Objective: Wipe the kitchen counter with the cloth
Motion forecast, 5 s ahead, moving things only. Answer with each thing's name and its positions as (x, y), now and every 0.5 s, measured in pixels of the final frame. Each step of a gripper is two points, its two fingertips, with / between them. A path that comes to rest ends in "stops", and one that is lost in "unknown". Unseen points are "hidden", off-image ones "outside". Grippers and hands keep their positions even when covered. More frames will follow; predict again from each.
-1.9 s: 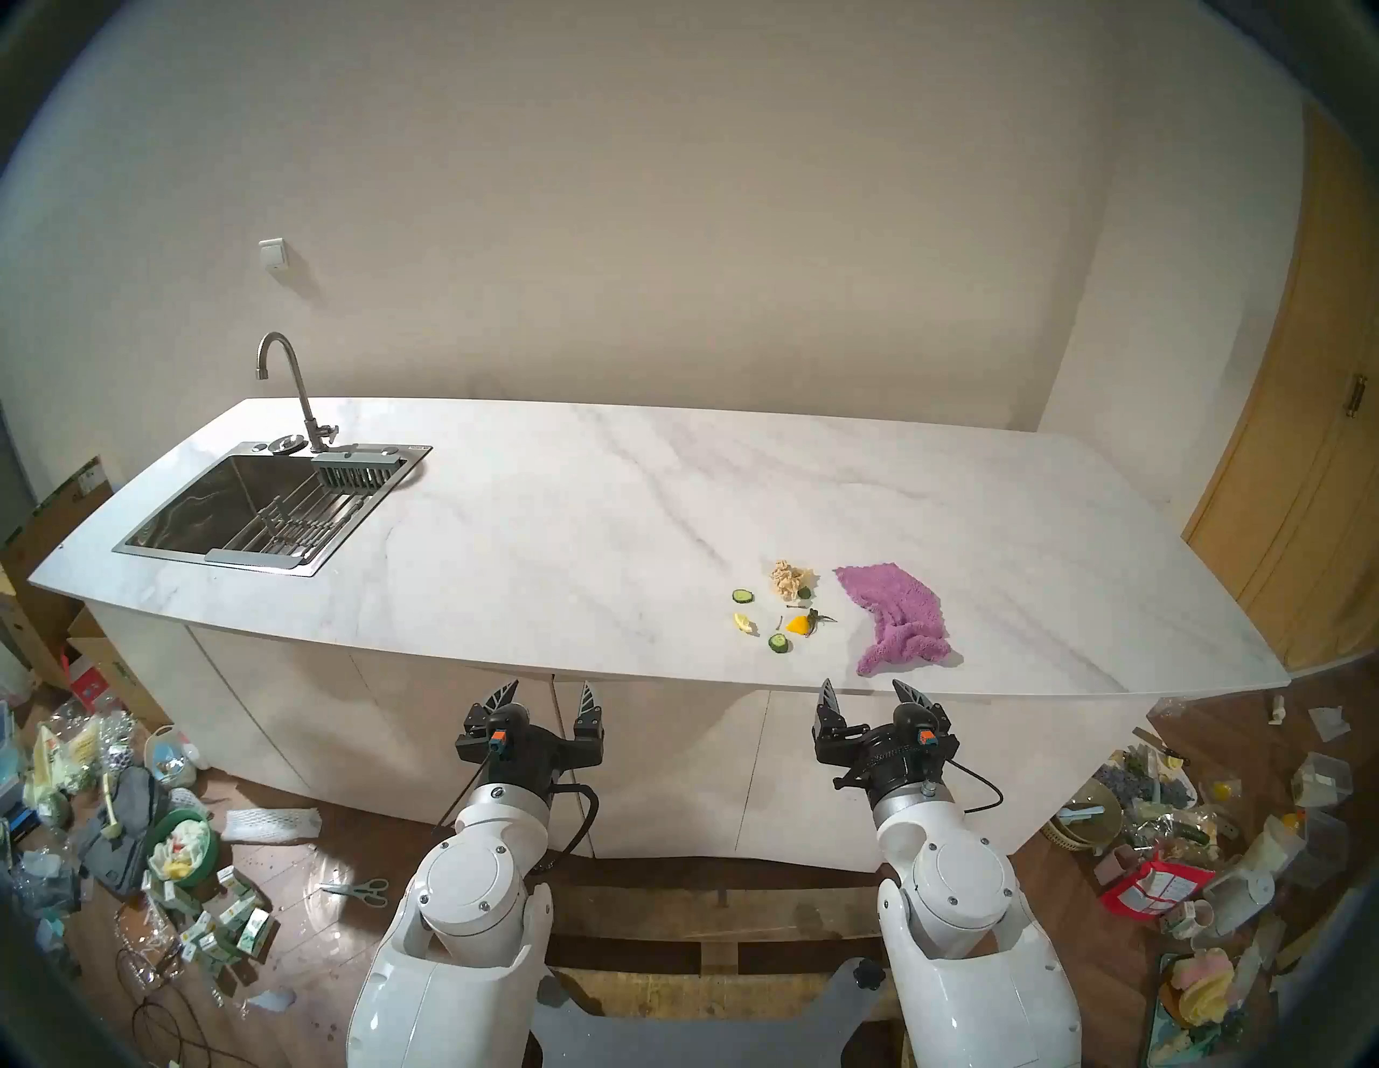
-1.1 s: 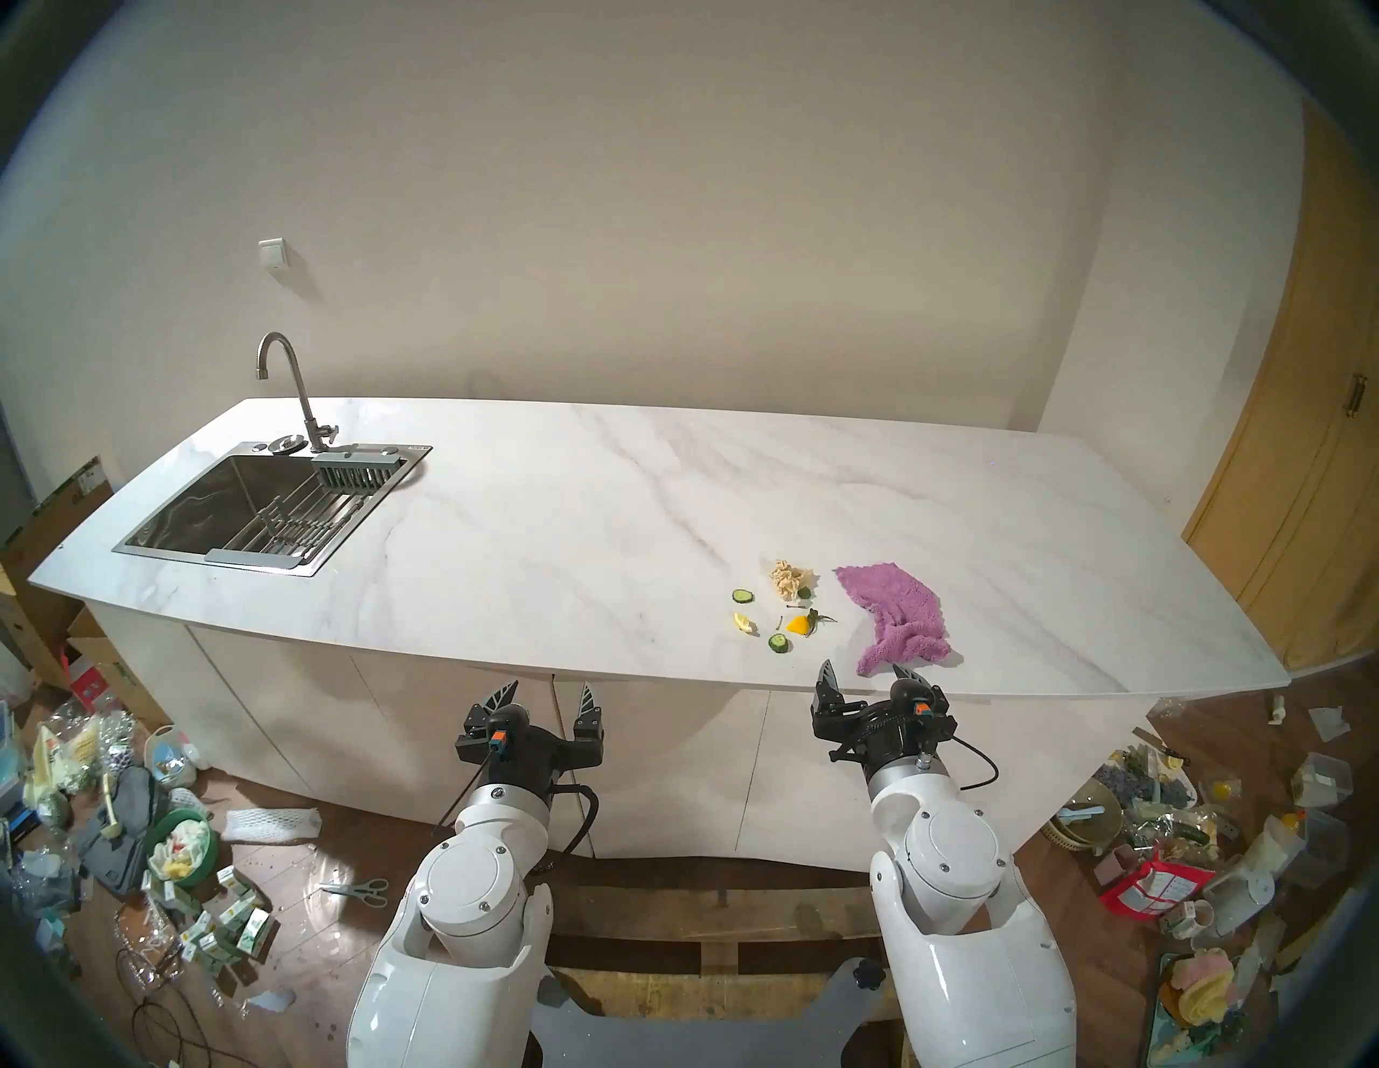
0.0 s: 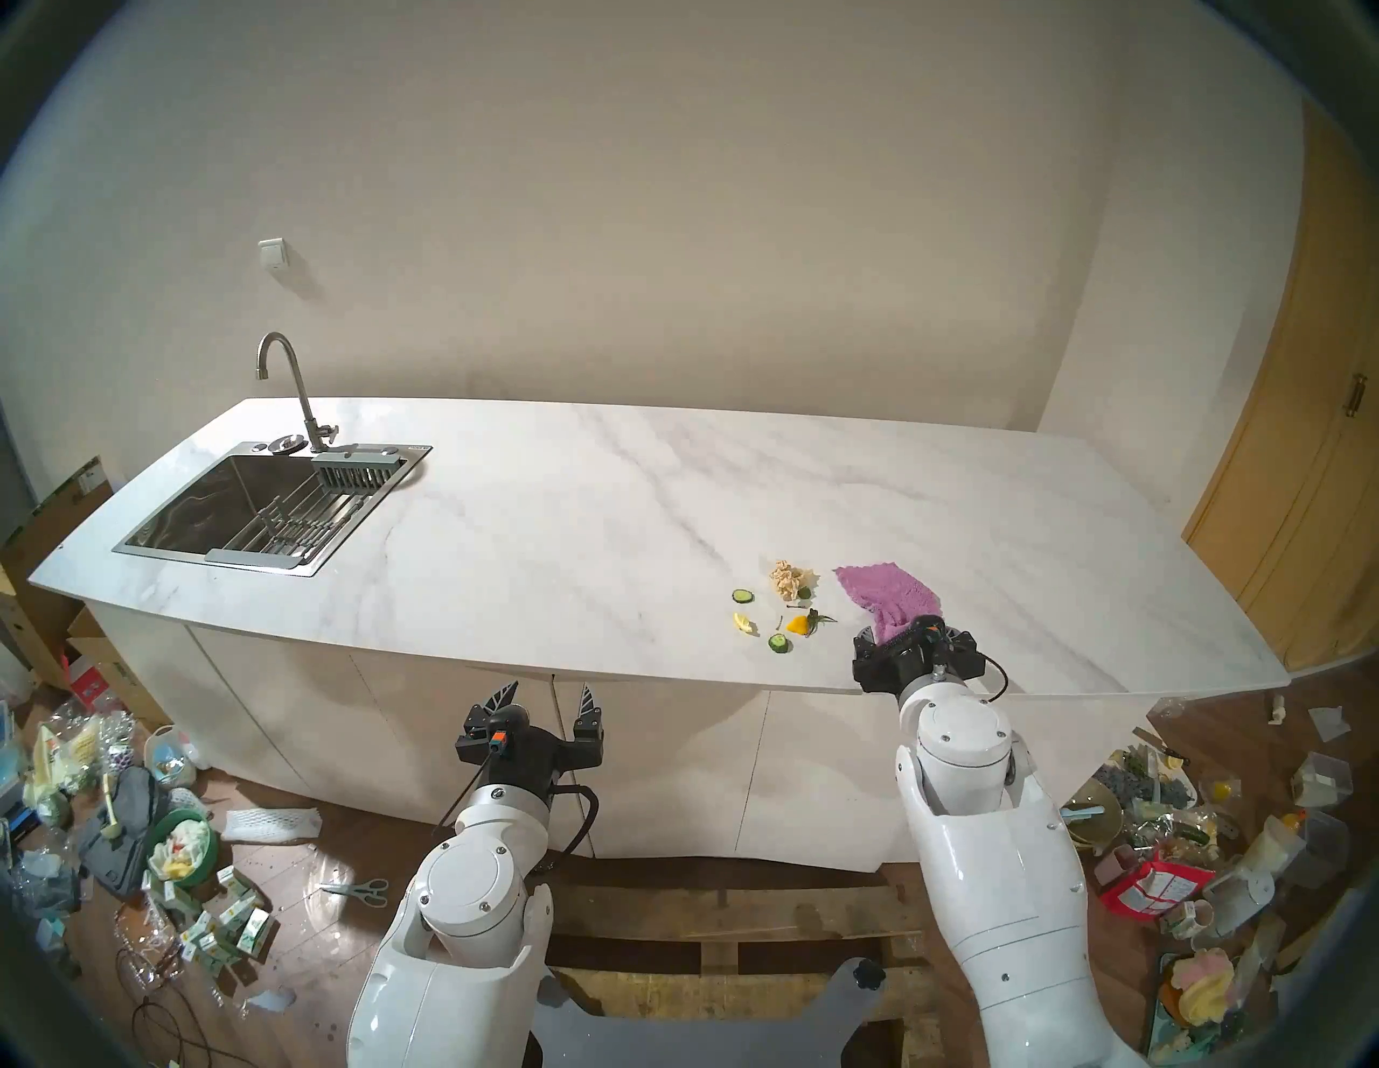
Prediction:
purple cloth: (896, 616) (896, 616) (892, 609) (903, 607) (928, 604) (907, 632) (894, 643) stops
robot's right gripper: (927, 632)/(867, 635) (908, 638)/(854, 646) (882, 631)/(880, 631) (901, 606)/(898, 606) (929, 579)/(926, 580) (899, 602)/(896, 603) (905, 618)/(860, 649) (930, 592)/(885, 629) (920, 617)/(874, 638) (890, 622)/(845, 646) (915, 585)/(870, 611)

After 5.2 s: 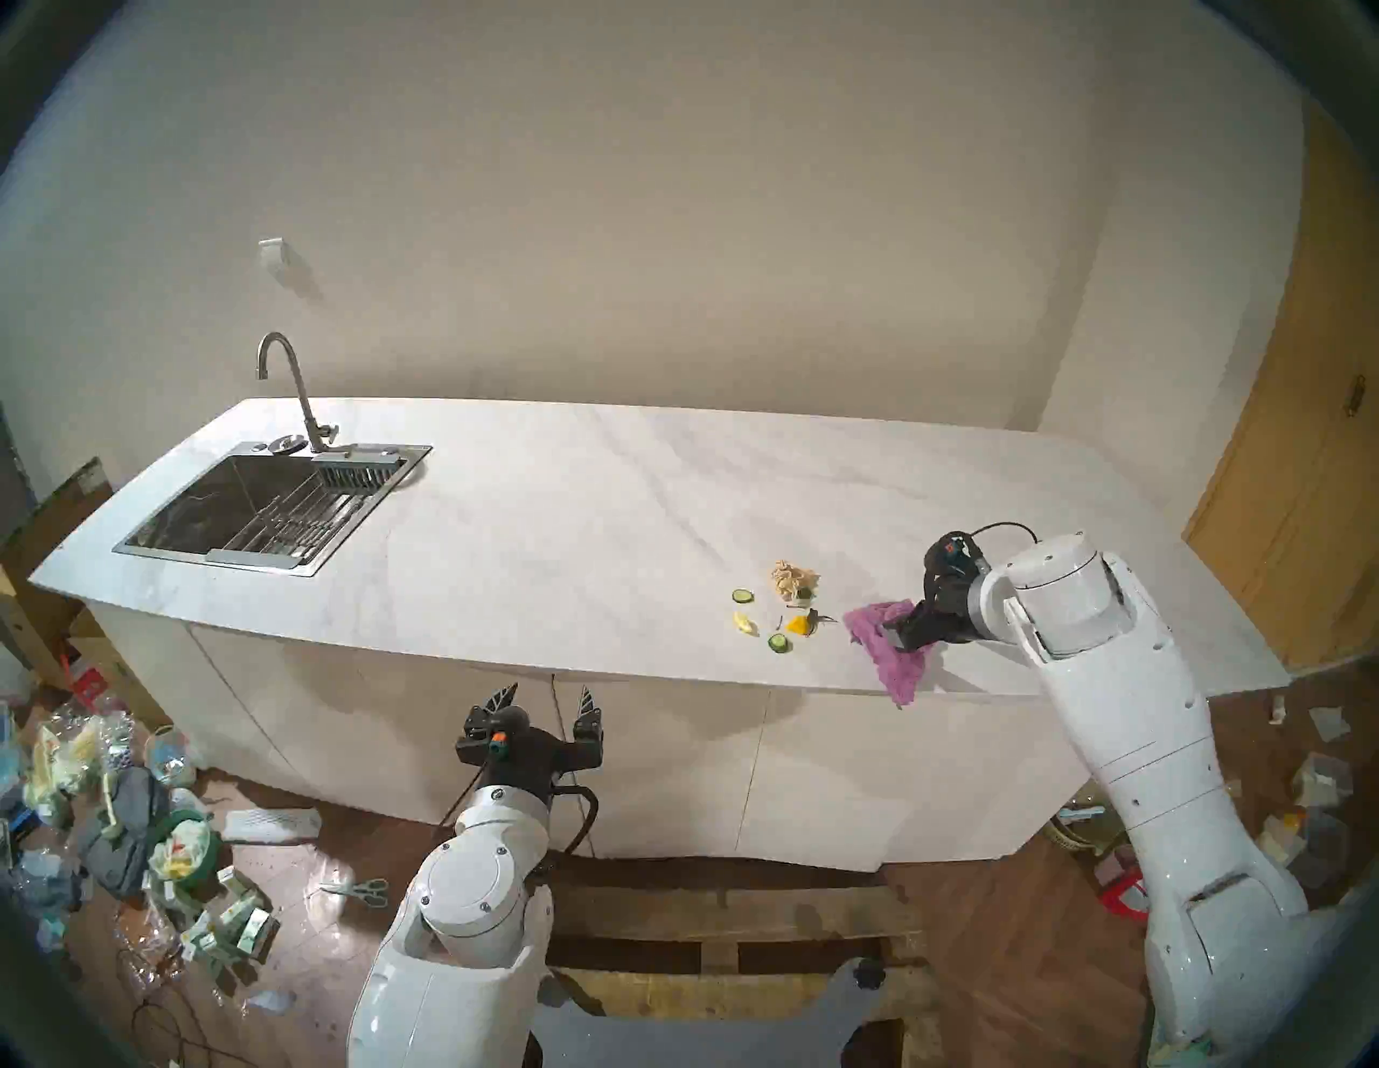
purple cloth: (890, 646) (890, 647) (890, 644) (895, 637) (893, 634) (888, 634) (867, 633) (821, 634) (775, 635) (735, 631) (699, 625)
pale yellow food scrap: (743, 624) (743, 624) (743, 624) (743, 624) (743, 624) (743, 624) (740, 625) (732, 626) (723, 626) (695, 625) (655, 621)
robot's right gripper: (923, 604)/(880, 632) (936, 620)/(895, 648) (913, 624)/(875, 656) (902, 636)/(900, 638) (893, 611)/(891, 613) (889, 650)/(888, 652) (870, 650)/(869, 652) (822, 656)/(821, 658) (766, 646)/(765, 648) (687, 647)/(685, 649) (639, 644)/(637, 646)

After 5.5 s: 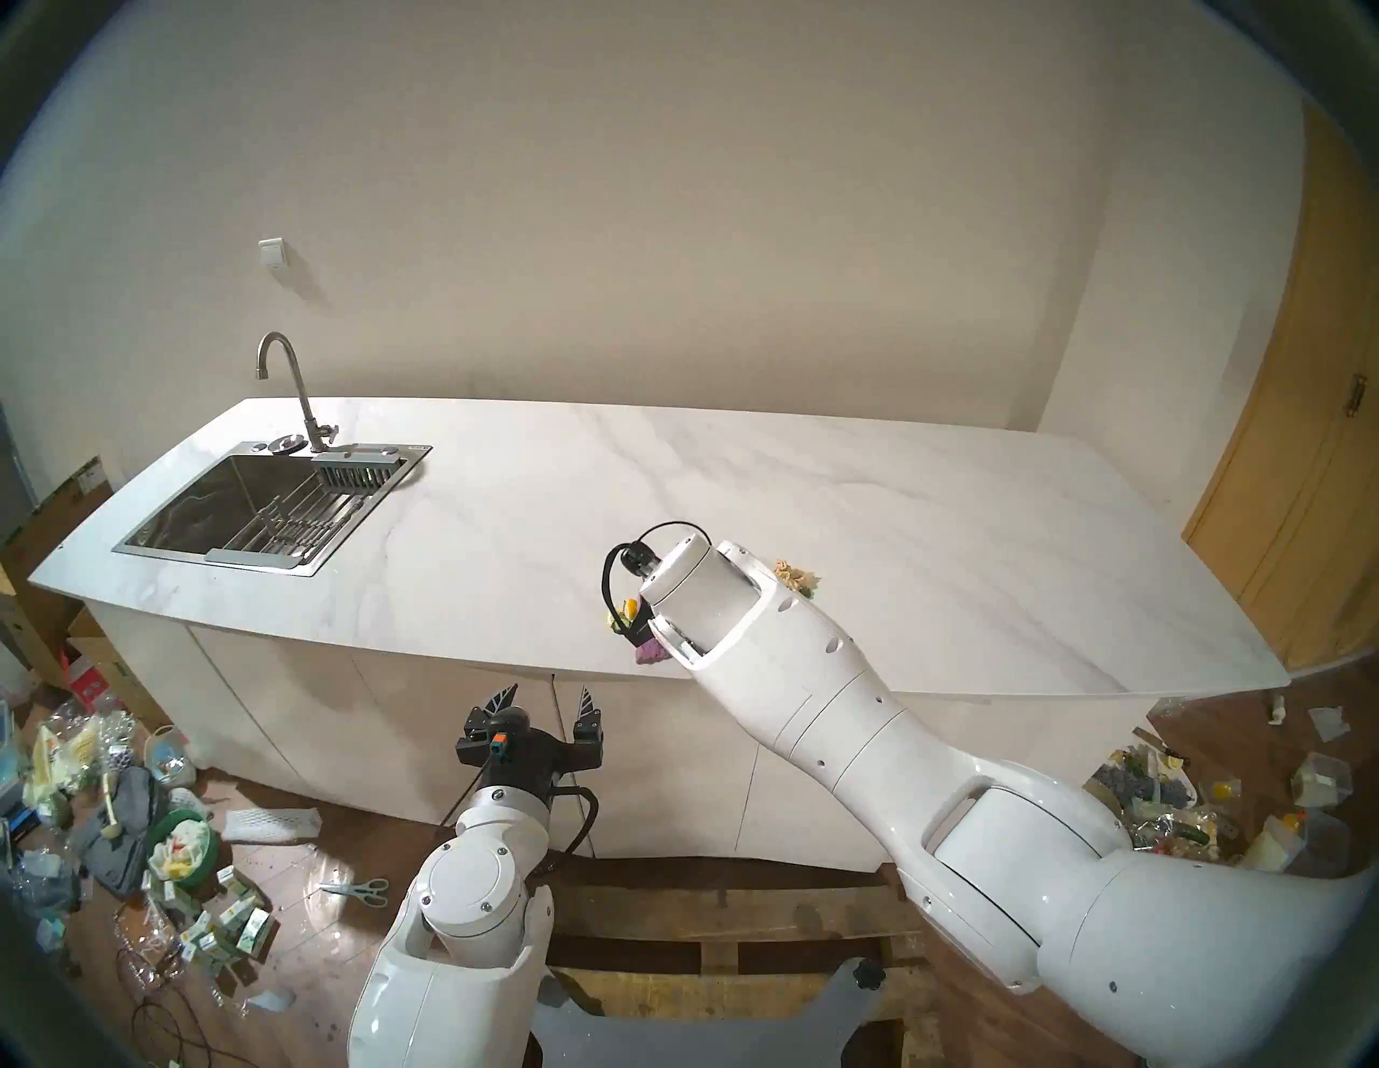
purple cloth: (664, 618) (679, 607) (694, 556) (709, 523) (773, 517) (830, 523) (853, 564) (842, 581) (797, 588) (737, 593) (685, 595)
beige clump of food scraps: (791, 581) hidden hidden hidden (791, 581) (791, 581) (791, 581) (789, 581) (752, 584) hidden hidden
robot's right gripper: (656, 603)/(654, 605) (669, 576)/(668, 577) (688, 536)/(686, 537) (719, 490)/(717, 491) (786, 499)/(784, 500) (836, 500)/(834, 502) (851, 556)/(850, 557) (827, 584)/(826, 585) (770, 597)/(769, 599) (698, 605)/(697, 607) (636, 614)/(635, 616)

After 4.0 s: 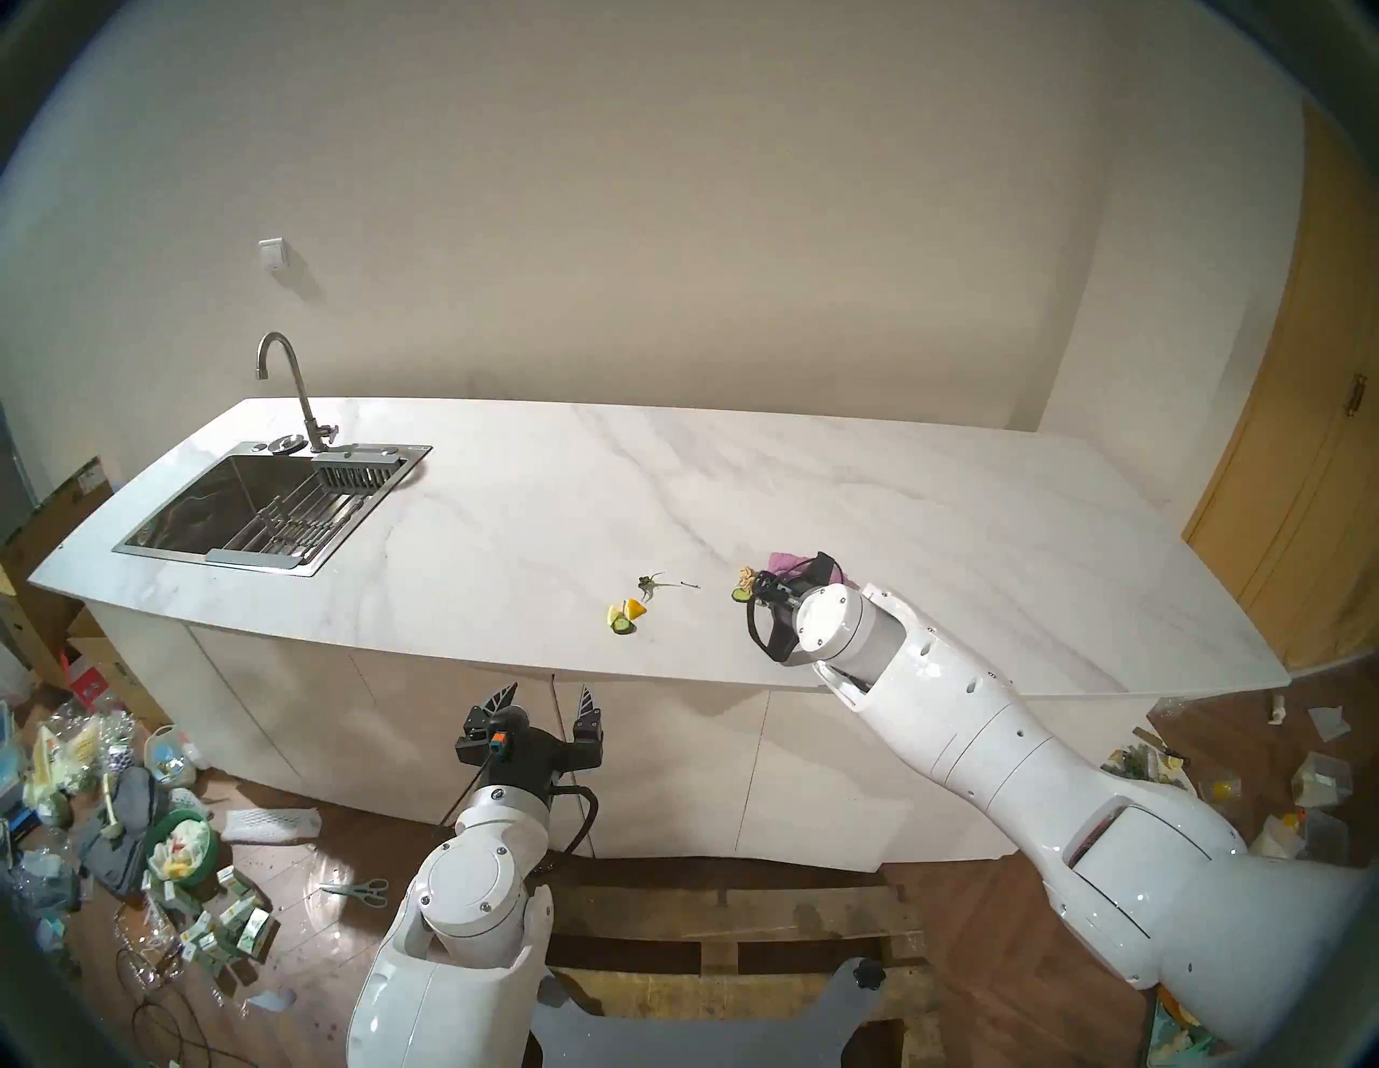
purple cloth: (797, 588) (737, 593) (685, 595) (660, 589) (669, 587) (687, 586) (699, 572) (709, 550) (718, 528) (775, 534) (844, 546)
cucumber slice: (739, 594) hidden hidden hidden hidden hidden hidden hidden (677, 603) stops
beige clump of food scraps: (752, 584) hidden hidden hidden hidden (649, 599) stops
robot's right gripper: (770, 597)/(769, 599) (698, 605)/(697, 607) (636, 614)/(635, 616) (615, 600)/(614, 602) (657, 545)/(656, 547) (652, 569)/(651, 572) (646, 575)/(646, 577) (677, 516)/(677, 518) (706, 502)/(705, 504) (798, 501)/(797, 503) (856, 525)/(855, 526)

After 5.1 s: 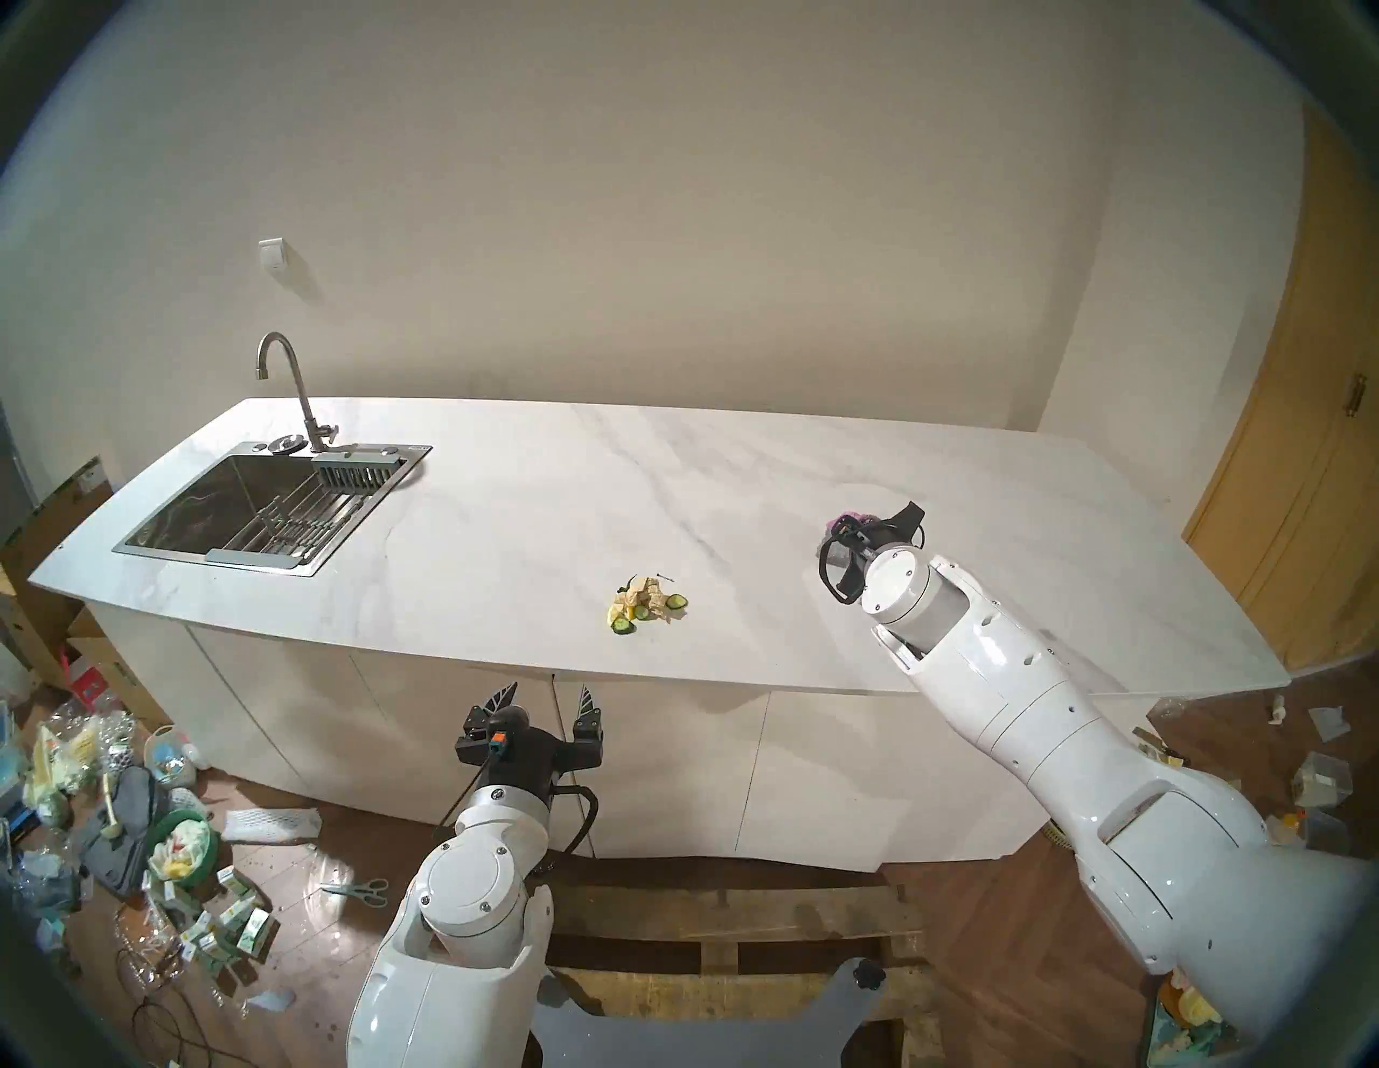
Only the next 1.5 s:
robot's right gripper: (859, 532)/(858, 533) (865, 521)/(833, 564) (927, 503)/(887, 541) (975, 496)/(922, 513)

